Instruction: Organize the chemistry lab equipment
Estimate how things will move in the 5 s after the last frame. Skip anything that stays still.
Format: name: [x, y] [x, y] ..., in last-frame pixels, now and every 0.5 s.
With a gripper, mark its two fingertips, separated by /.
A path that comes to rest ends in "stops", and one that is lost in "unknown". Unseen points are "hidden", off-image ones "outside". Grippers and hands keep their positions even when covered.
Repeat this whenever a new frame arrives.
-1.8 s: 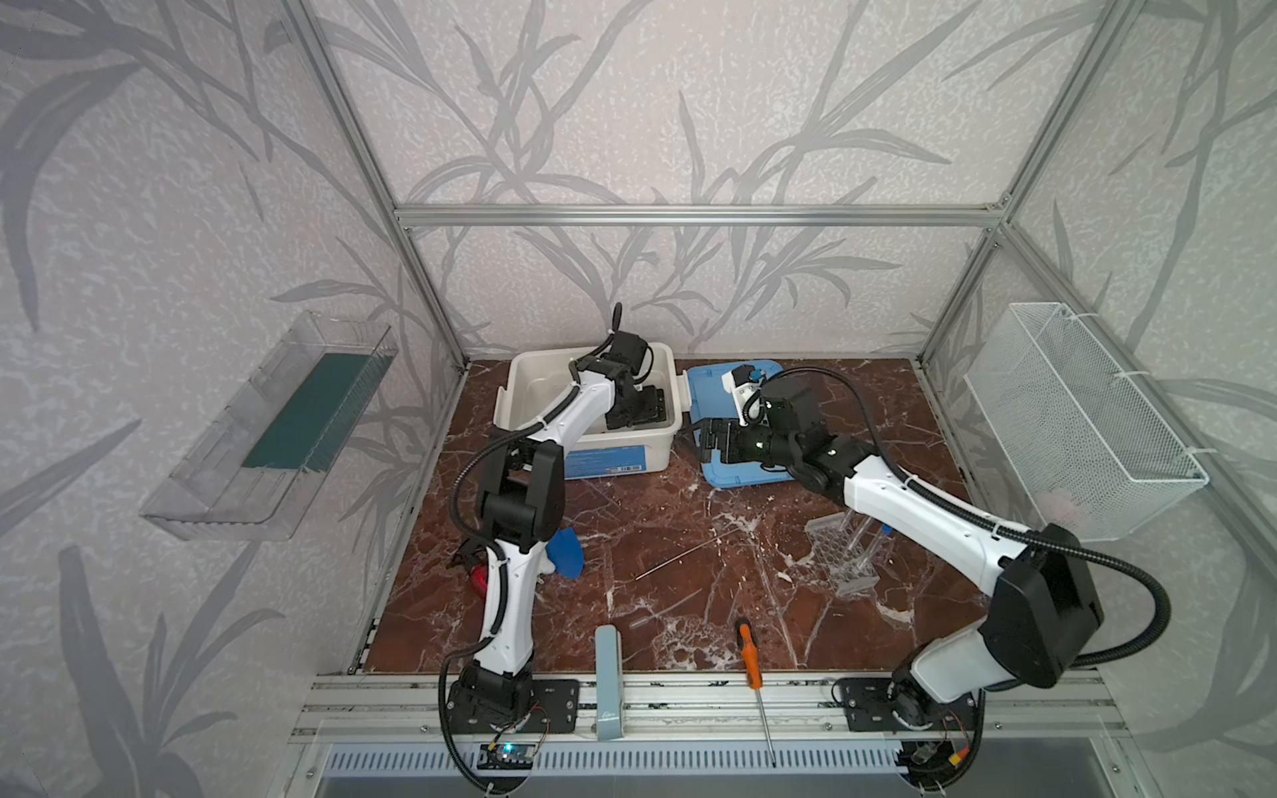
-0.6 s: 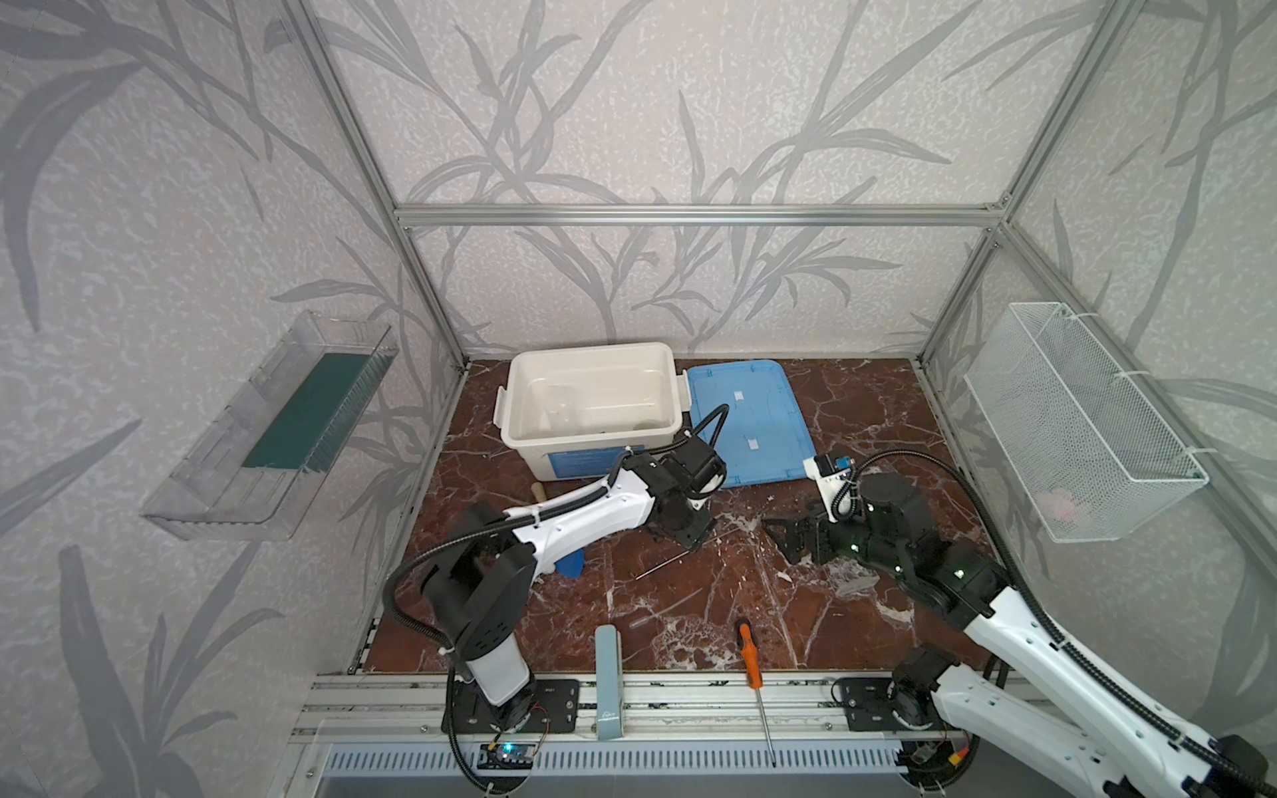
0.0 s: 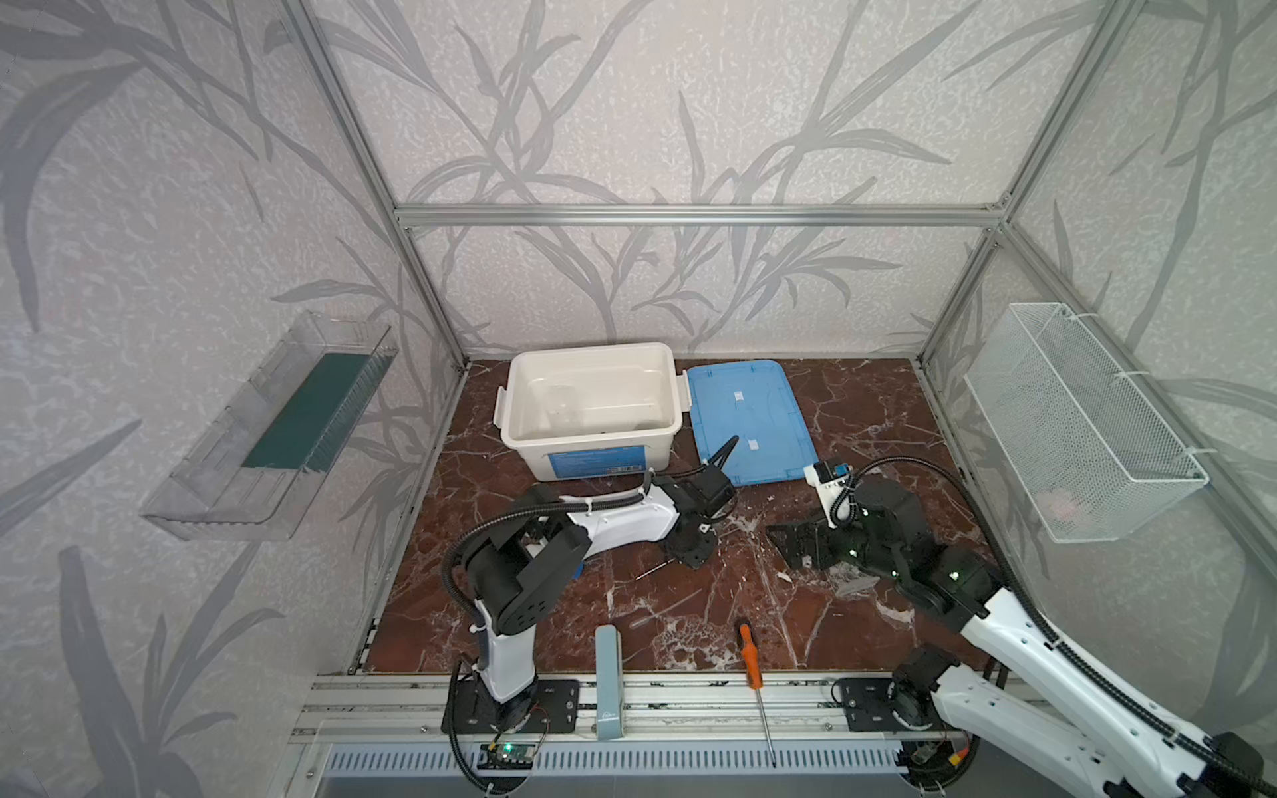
robot's left gripper: [682, 545]/[699, 559] [690, 545]/[690, 545] [681, 535]/[682, 536] [685, 510]/[686, 511] [683, 481]/[684, 482] [620, 391]/[622, 391] [611, 403]/[611, 404] [603, 409]/[604, 410] [602, 417]/[602, 418] [605, 434]/[605, 435] [603, 435]/[603, 438]
robot's right gripper: [767, 530]/[809, 513] [775, 524]/[821, 512] [786, 515]/[832, 508] [779, 515]/[825, 511] [771, 499]/[816, 494] [745, 463]/[788, 455] [749, 456]/[789, 450] [698, 442]/[731, 434] [674, 429]/[707, 424] [664, 427]/[697, 424] [661, 430]/[695, 428]

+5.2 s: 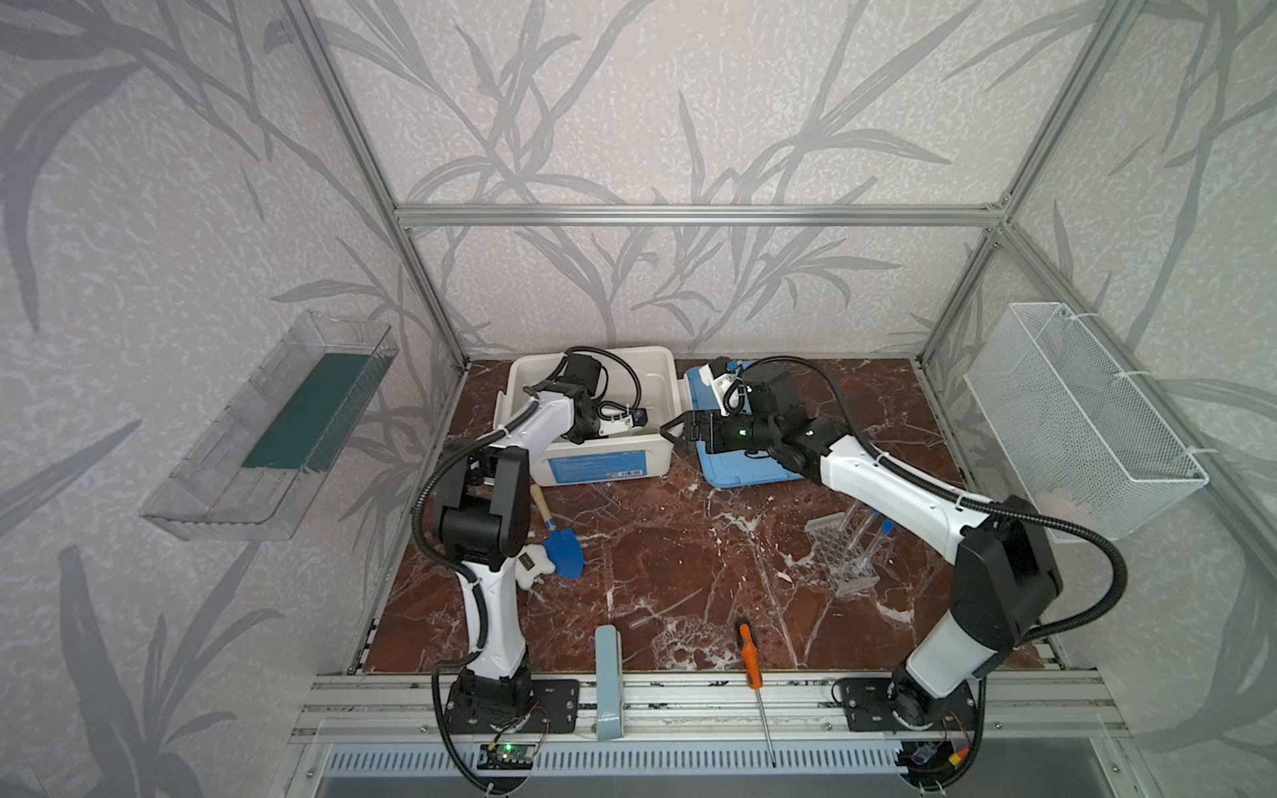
robot's left gripper: [601, 436]/[602, 441] [599, 430]/[601, 443] [598, 380]/[604, 413] [601, 354]/[620, 394] [661, 398]/[702, 447] [662, 525]/[707, 557] [642, 573]/[695, 588] [632, 590]/[682, 585] [650, 600]/[692, 613] [645, 610]/[681, 627] [660, 614]/[666, 617]
robot's right gripper: [661, 430]/[695, 428] [661, 431]/[695, 428] [674, 427]/[709, 422] [710, 450]/[748, 440] [756, 521]/[796, 506] [771, 541]/[813, 526] [770, 548]/[812, 534] [761, 543]/[802, 531] stops

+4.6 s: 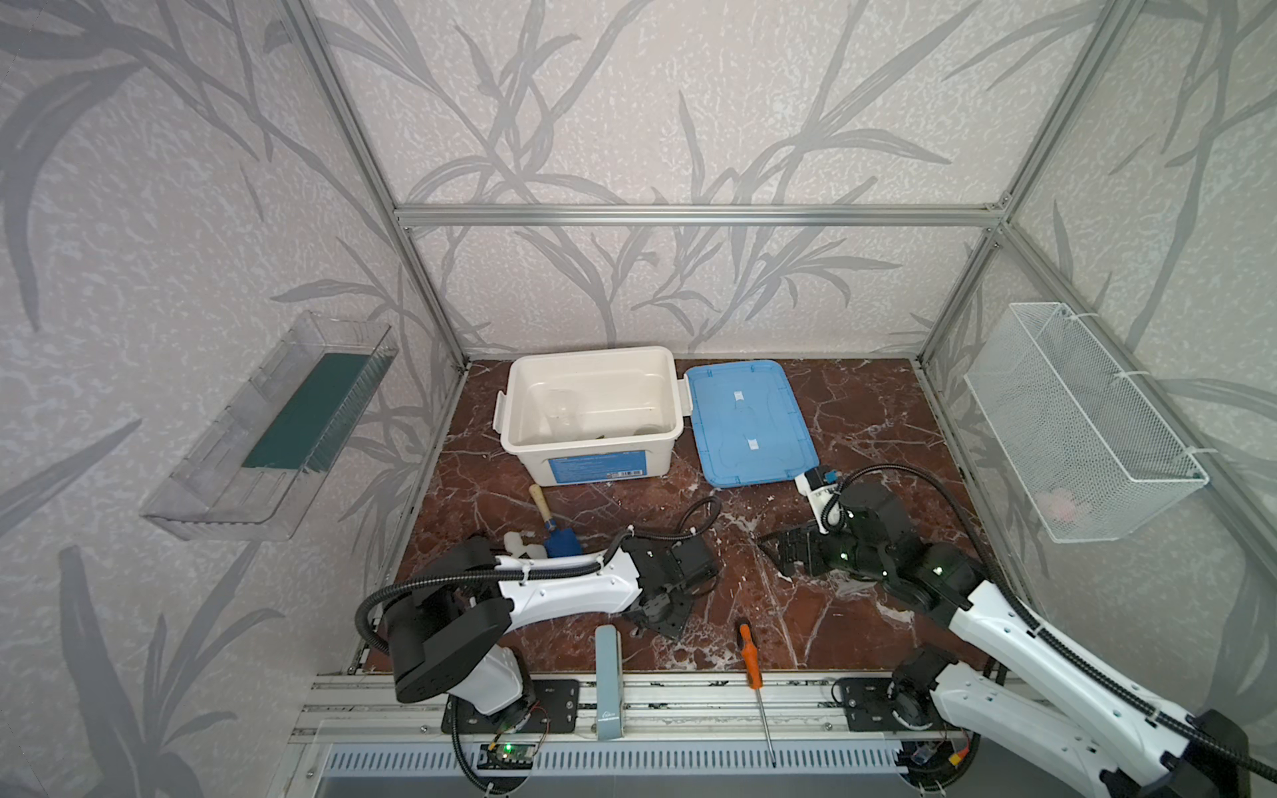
robot's left gripper: [647, 612]/[676, 625] [667, 610]/[668, 611] [688, 586]/[692, 588] [673, 599]/[684, 603] [684, 575]/[687, 576] [645, 409]/[649, 408] [645, 400]/[648, 399] [664, 414]/[669, 413] [661, 431]/[671, 428] [643, 431]/[671, 425] [618, 394]/[664, 384]
robot's right gripper: [759, 542]/[799, 530] [758, 542]/[798, 531] [758, 542]/[799, 531] [759, 543]/[800, 533] [759, 540]/[799, 530] [730, 459]/[771, 449] [699, 408]/[739, 403] [707, 402]/[746, 400] [709, 404]/[748, 403] [711, 408]/[750, 407] [741, 408]/[784, 405]

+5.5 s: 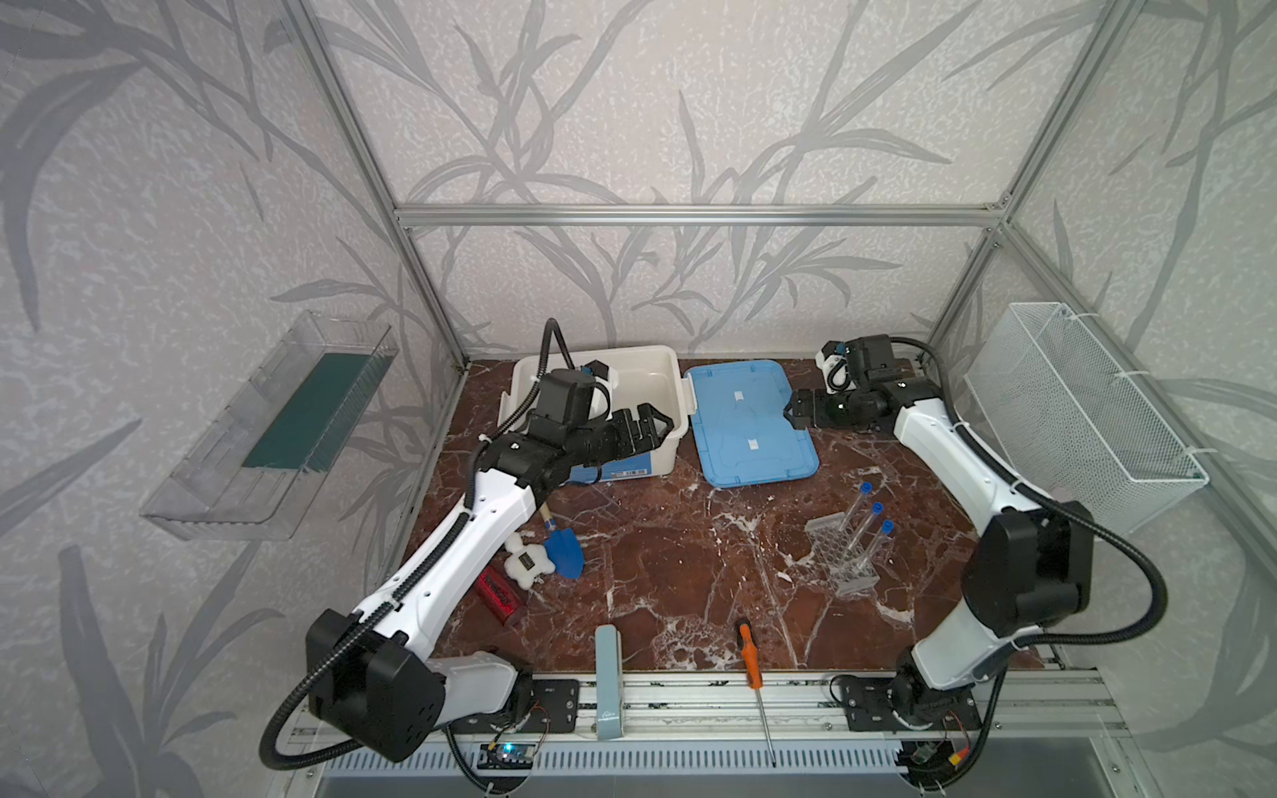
blue bin lid: [750, 421] [750, 421] [750, 421] [750, 421] [760, 411] [772, 413] [792, 381] [776, 399] [772, 395] [777, 392] [785, 401]
robot's left gripper: [631, 439]/[673, 425] [686, 487]/[727, 477] [703, 498]/[744, 488] [704, 501]/[744, 491] [705, 494]/[747, 487] [701, 491]/[743, 484] [703, 476]/[745, 469] [727, 459]/[755, 457] [723, 457]/[751, 456] [724, 458]/[731, 458] [701, 423]/[709, 427]
robot's right gripper: [785, 413]/[830, 414] [802, 445]/[828, 446] [807, 456]/[819, 455] [812, 456]/[815, 456] [826, 442]/[828, 442] [843, 448]/[845, 448] [869, 437]/[871, 438] [849, 467]/[852, 468] [835, 471]/[837, 471] [821, 469]/[835, 473] [874, 341]/[899, 364]

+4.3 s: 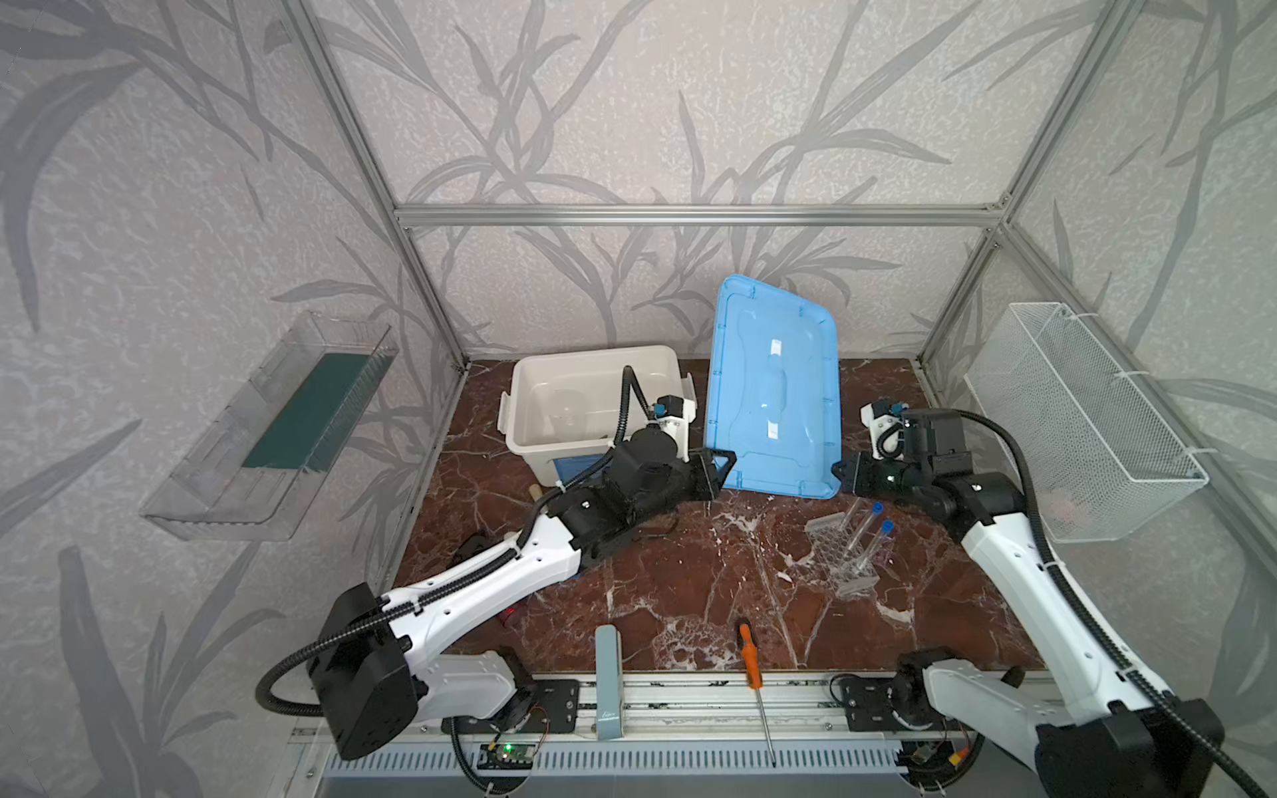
blue bin lid: [774, 389] [782, 398] [790, 406] [793, 416] [778, 429] [775, 435] [771, 409] [761, 366] [705, 354] [654, 364] [642, 373]
robot's left gripper: [726, 457]/[734, 456] [711, 436]/[719, 439] [704, 439]/[712, 445] [716, 456]/[721, 463] [713, 480]/[718, 486] [715, 490]/[737, 520] [690, 467]/[734, 502] [614, 406]/[658, 403] [559, 410]/[600, 392] [545, 414]/[587, 397] [545, 412]/[586, 395]
robot's right gripper: [832, 469]/[834, 470] [827, 407]/[865, 421] [883, 324]/[899, 356] [862, 364]/[876, 391] [844, 400]/[851, 412] [838, 403]/[841, 411] [870, 396]/[876, 401] [862, 353]/[867, 358] [734, 329]/[739, 334] [718, 334]/[723, 341] [711, 365]/[717, 374]

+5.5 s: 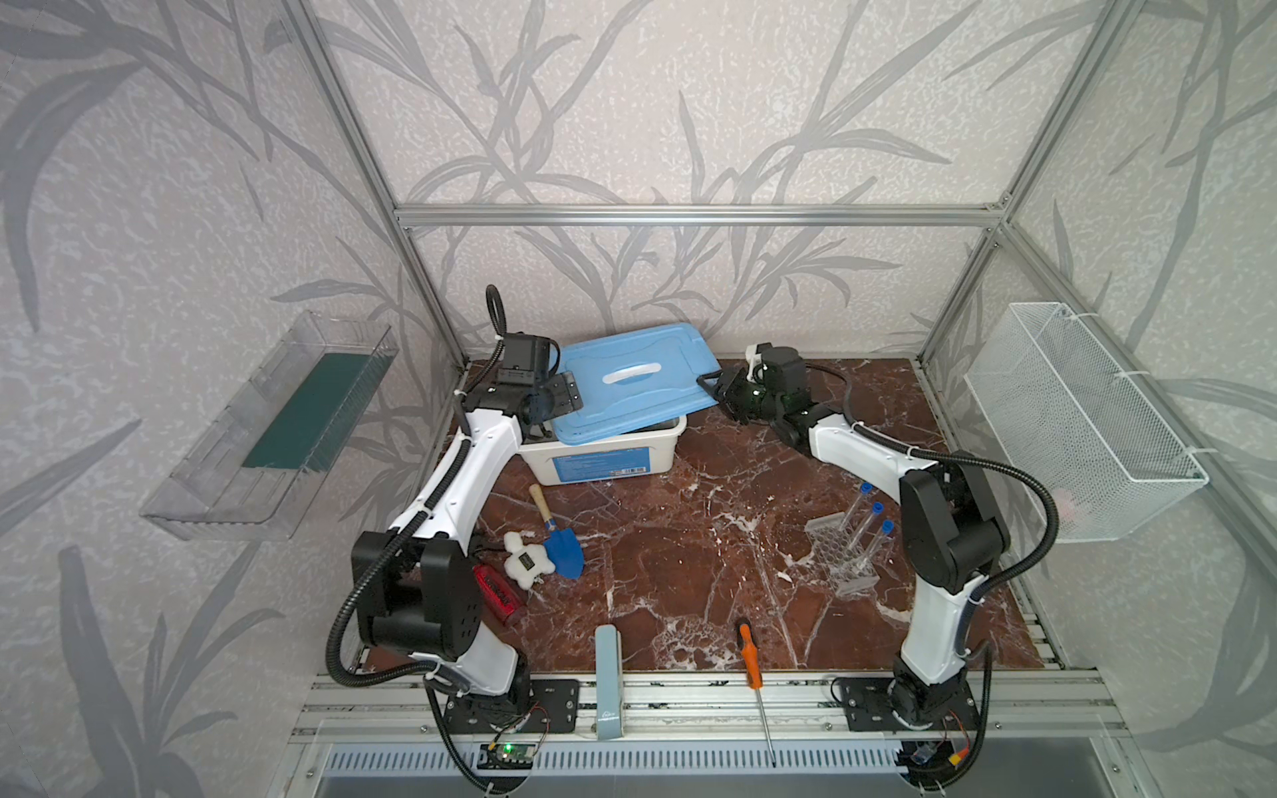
white plastic bin: [595, 413] [592, 413] [591, 413] [591, 413] [591, 413] [591, 413] [591, 413] [592, 413] [605, 413] [655, 416] [679, 422]
blue bin lid: [631, 383] [618, 385] [608, 388] [605, 389] [599, 389] [594, 389] [592, 392] [591, 393] [605, 394] [655, 397] [681, 403]
robot's left gripper: [524, 407]/[568, 392] [501, 413]/[551, 398] [496, 417]/[540, 399] [502, 415]/[539, 398] [501, 417]/[541, 397] [496, 420]/[537, 397] [500, 420]/[533, 398] [500, 430]/[530, 408] [522, 430]/[548, 411] [567, 422]/[594, 407] [601, 432]/[632, 418]
robot's right gripper: [697, 379]/[706, 391] [679, 392]/[695, 407] [665, 402]/[687, 414] [679, 400]/[705, 408] [672, 408]/[691, 410] [666, 408]/[687, 410] [660, 413]/[682, 413] [659, 415]/[681, 414] [675, 418]/[697, 418] [718, 420]/[740, 421] [754, 433]/[776, 435]

